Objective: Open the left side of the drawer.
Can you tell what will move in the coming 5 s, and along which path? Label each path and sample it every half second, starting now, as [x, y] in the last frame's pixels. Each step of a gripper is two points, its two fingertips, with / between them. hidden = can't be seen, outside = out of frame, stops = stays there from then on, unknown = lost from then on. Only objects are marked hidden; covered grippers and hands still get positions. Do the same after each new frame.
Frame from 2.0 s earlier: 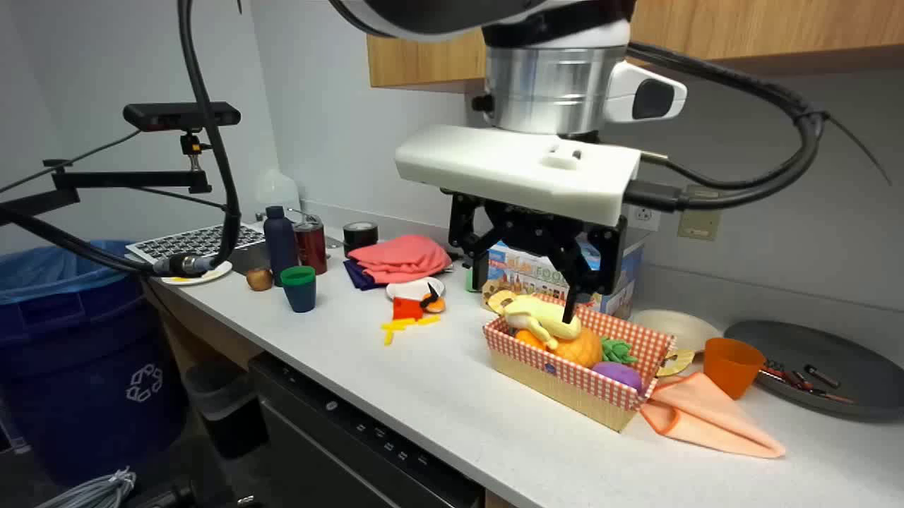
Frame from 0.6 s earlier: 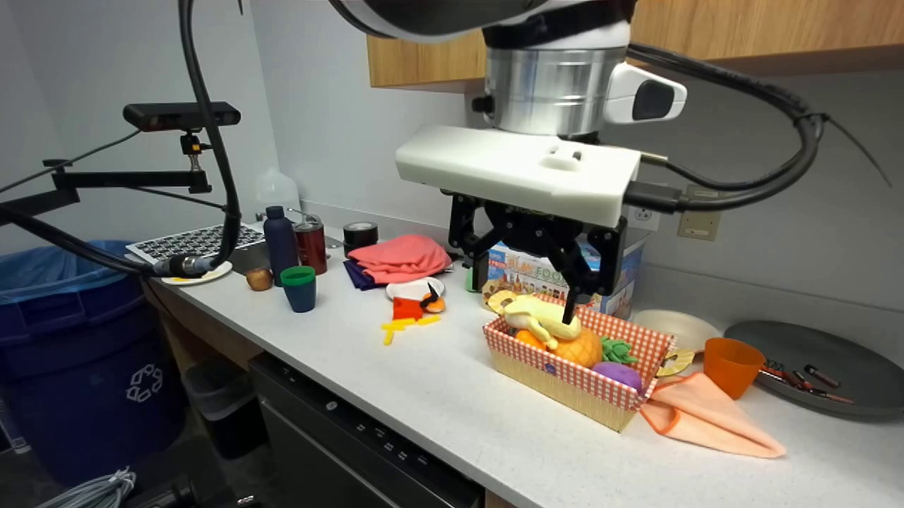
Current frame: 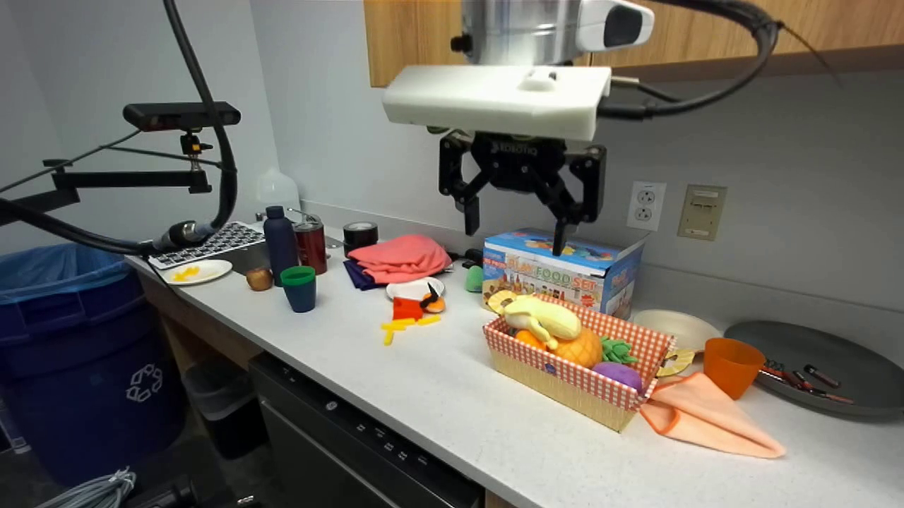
black two-finger gripper: [470, 233]/[557, 254] [472, 172]/[557, 178] [478, 112]/[564, 101] [516, 49]/[608, 25] [524, 32]/[605, 9] [527, 34]/[603, 11] [521, 28]/[595, 4] [523, 6]/[591, 0] [505, 8]/[574, 0] [487, 11]/[560, 1] [463, 18]/[537, 3]

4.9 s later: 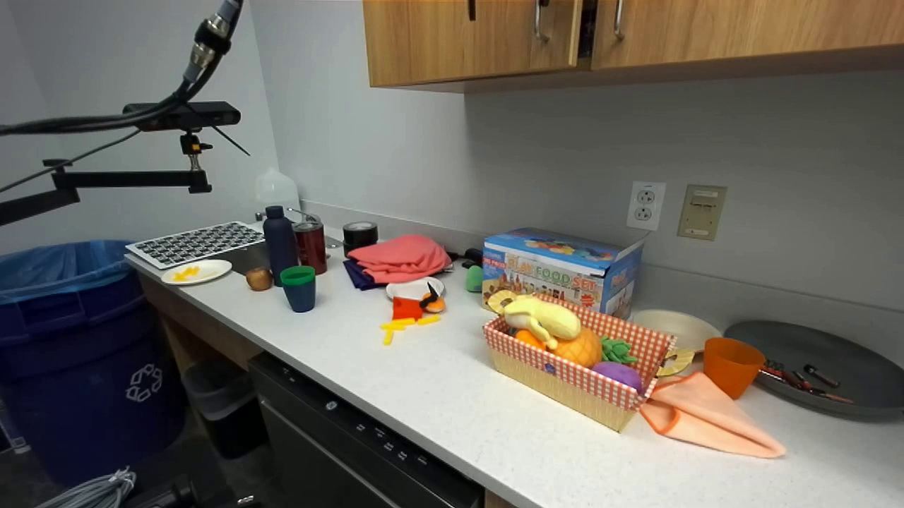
wooden cabinet door with metal handle: [469, 38] [457, 37] [449, 37] [442, 37] [430, 35] [415, 35] [400, 35] [393, 35] stops
black two-finger gripper: [472, 20]/[545, 4] [439, 12]/[516, 0] outside outside outside outside outside outside outside outside outside

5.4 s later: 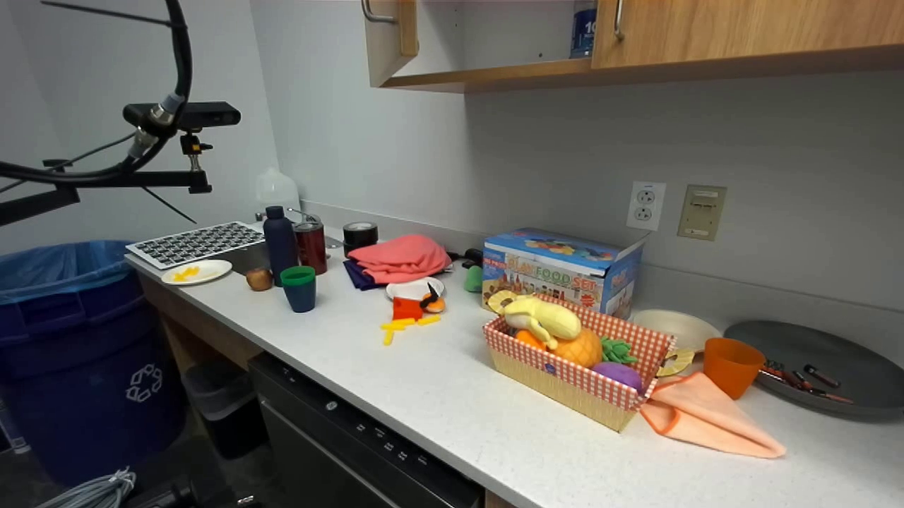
wooden cabinet door with metal handle: [390, 35] [363, 35] [323, 34] [294, 36] [275, 37] [266, 37] [256, 37] stops

